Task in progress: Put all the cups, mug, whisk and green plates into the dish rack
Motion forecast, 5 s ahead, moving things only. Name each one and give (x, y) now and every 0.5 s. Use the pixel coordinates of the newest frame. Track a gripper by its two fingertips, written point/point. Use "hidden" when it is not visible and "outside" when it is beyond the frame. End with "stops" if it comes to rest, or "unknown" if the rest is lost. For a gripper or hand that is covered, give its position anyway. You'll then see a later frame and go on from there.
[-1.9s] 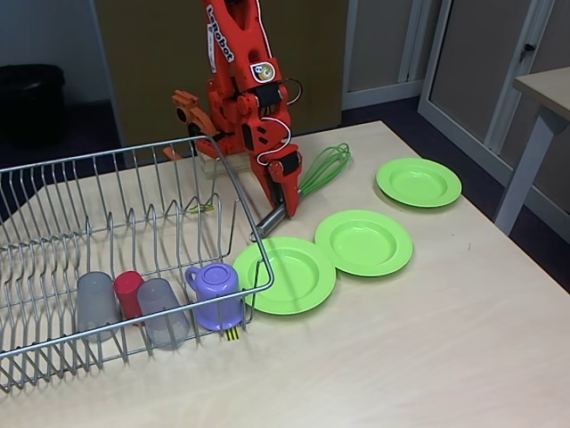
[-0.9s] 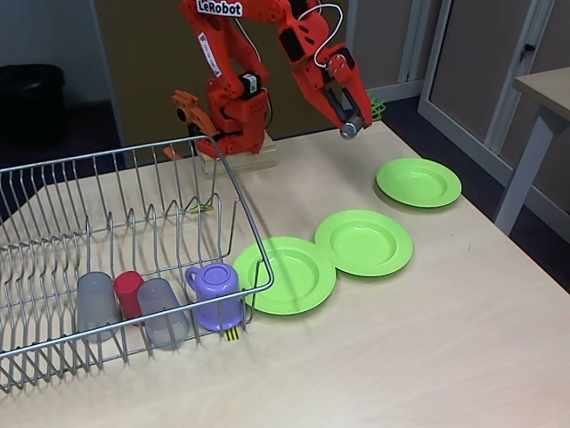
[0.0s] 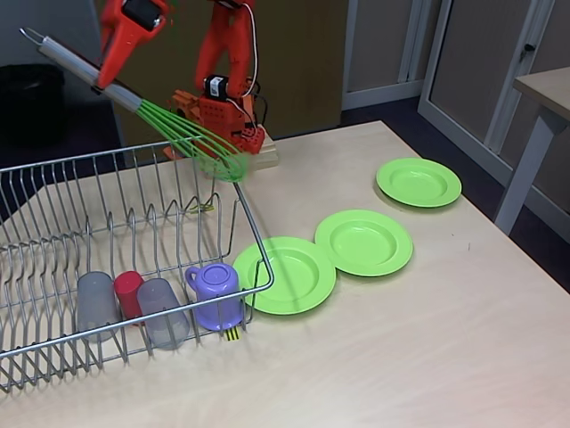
green whisk with metal handle: (141, 107) (93, 192) (96, 241) (120, 268) (127, 293) stops
green plate: (284, 275) (284, 275) (284, 275) (284, 275) (284, 275) (284, 275) (284, 275) (284, 275) (284, 275) (291, 282) (327, 274)
translucent grey cup: (98, 307) (98, 307) (98, 307) (98, 308) (114, 332) stops
translucent grey cup: (163, 314) (163, 314) (163, 314) (163, 314) (170, 312) (174, 308) (177, 303) stops
gripper: (90, 95)/(91, 94) (43, 189)/(43, 190) (54, 251)/(54, 254) (76, 287)/(77, 294) (81, 272)/(84, 294) (69, 230)/(71, 247) (237, 200)/(260, 210) (280, 212)/(286, 232) (279, 233)/(287, 257) (284, 254)/(286, 259) (315, 240)/(316, 241)

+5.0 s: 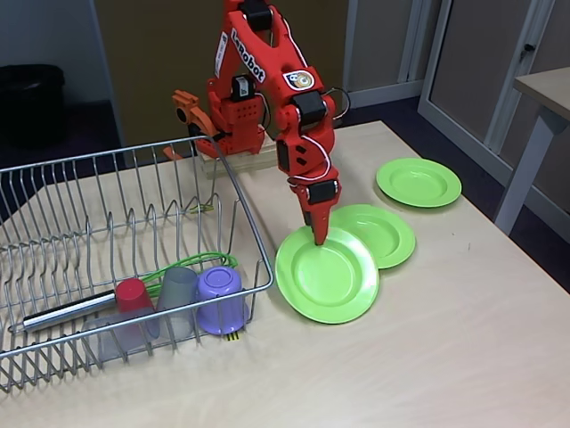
green plate: (327, 274) (362, 250) (362, 219) (336, 166) (169, 168) (120, 200) (107, 219) (100, 231) stops
gripper: (315, 240)/(316, 241) (362, 213)/(362, 213) (368, 181)/(368, 181) (331, 120)/(331, 120) (167, 120)/(166, 120) (117, 155)/(117, 155) (102, 169)/(102, 169) (98, 200)/(97, 200) (111, 195)/(97, 197) (233, 181)/(226, 182) (332, 203)/(329, 209)

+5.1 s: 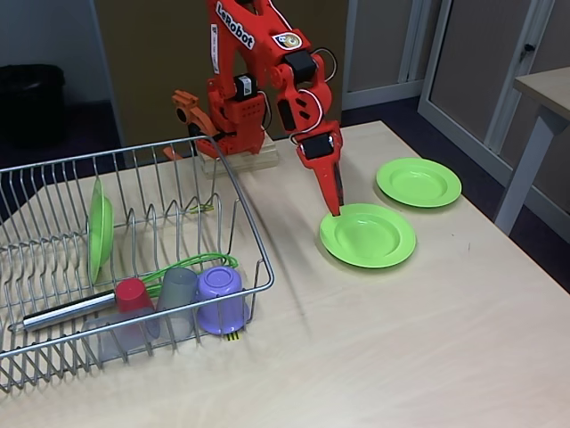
green plate: (368, 235) (368, 235) (368, 235) (368, 235) (368, 235) (371, 235) (371, 232) (364, 223) (372, 213) (368, 191) (347, 160)
gripper: (344, 208)/(341, 215) (385, 238)/(390, 250) (368, 240)/(382, 258) (376, 252)/(390, 271) (365, 257)/(372, 272) (359, 269)/(360, 277) (361, 257)/(362, 261) (376, 236)/(377, 238) (385, 206)/(385, 206) (378, 164)/(378, 164) (371, 118)/(371, 118)

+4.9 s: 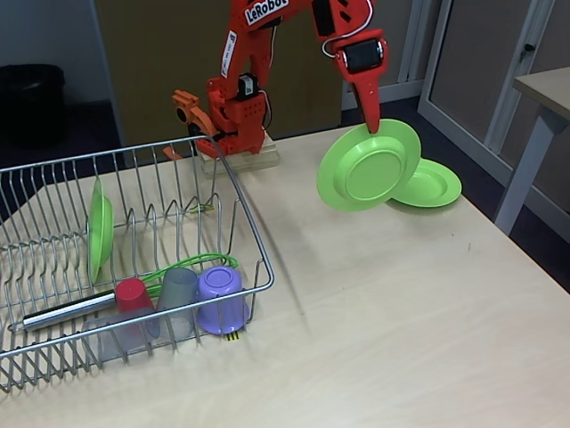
green plate: (369, 165) (259, 138) (133, 136) (136, 158) (133, 175) (132, 211) (131, 225) (135, 227) stops
gripper: (379, 130)/(379, 130) (269, 93)/(269, 93) (128, 86)/(128, 86) (128, 109)/(128, 109) (125, 134)/(125, 134) (132, 170)/(132, 170) (145, 186)/(135, 180) (192, 159)/(182, 147) (341, 169)/(347, 167) (406, 173)/(402, 191) (422, 186)/(400, 208)

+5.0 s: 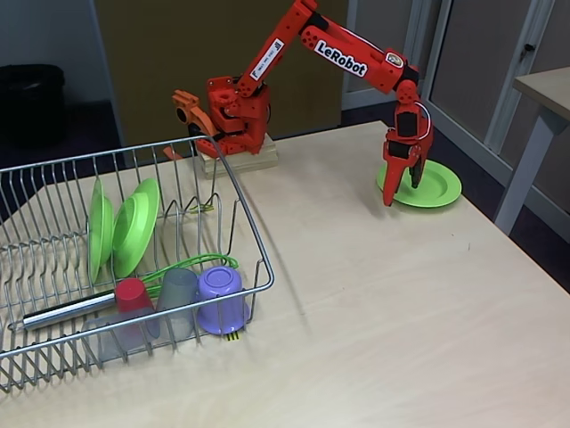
green plate: (419, 183) (421, 180) (403, 180) (385, 180) (374, 189) (351, 163) (276, 146) (225, 145) (208, 168) (190, 191) (196, 206)
gripper: (422, 186)/(400, 208) (422, 196)/(407, 208) (391, 206)/(388, 209) (388, 179)/(388, 179) (383, 160)/(383, 160) (360, 129)/(360, 129) (301, 86)/(301, 86) (200, 105)/(200, 105) (183, 134)/(183, 134) (176, 153)/(176, 153) (188, 165)/(188, 165)

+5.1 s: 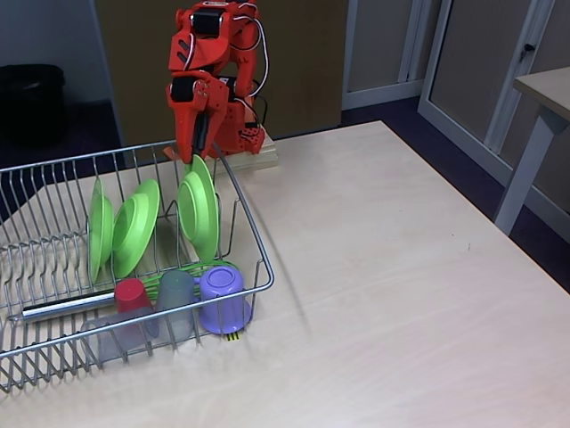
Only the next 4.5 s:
gripper: (192, 168)/(192, 168) (198, 169)/(198, 169) (206, 171)/(198, 168) (264, 174)/(259, 171) (312, 171)/(312, 171) (316, 176)/(316, 176) (295, 188)/(295, 188) (297, 180)/(297, 180) stops

